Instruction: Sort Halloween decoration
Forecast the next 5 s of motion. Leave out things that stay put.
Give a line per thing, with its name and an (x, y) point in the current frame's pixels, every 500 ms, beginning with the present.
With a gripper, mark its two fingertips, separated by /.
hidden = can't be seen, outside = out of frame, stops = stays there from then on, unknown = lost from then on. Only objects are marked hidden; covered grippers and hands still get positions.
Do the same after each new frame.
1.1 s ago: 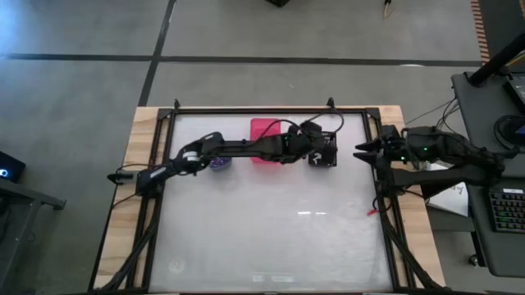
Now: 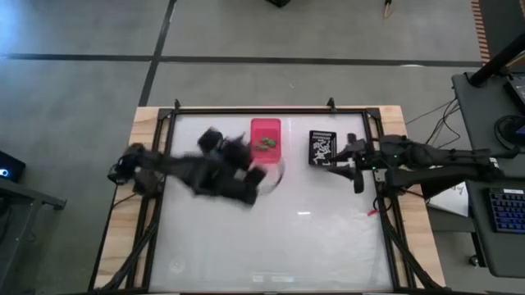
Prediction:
robot's left gripper: (251, 135)/(257, 139) (207, 175)/(210, 177) (211, 193)/(211, 193) (209, 173)/(209, 173) (199, 162)/(199, 162) (195, 176)/(195, 176) (201, 184)/(201, 184) (208, 174)/(208, 174) (211, 171)/(211, 171) stops
robot's right gripper: (323, 171)/(323, 163) (305, 170)/(305, 163) (291, 172)/(291, 165) (293, 172)/(293, 164) (306, 171)/(306, 162) (322, 166)/(322, 158) (330, 166)/(330, 157) (330, 161)/(332, 153) (332, 152)/(336, 145) stops

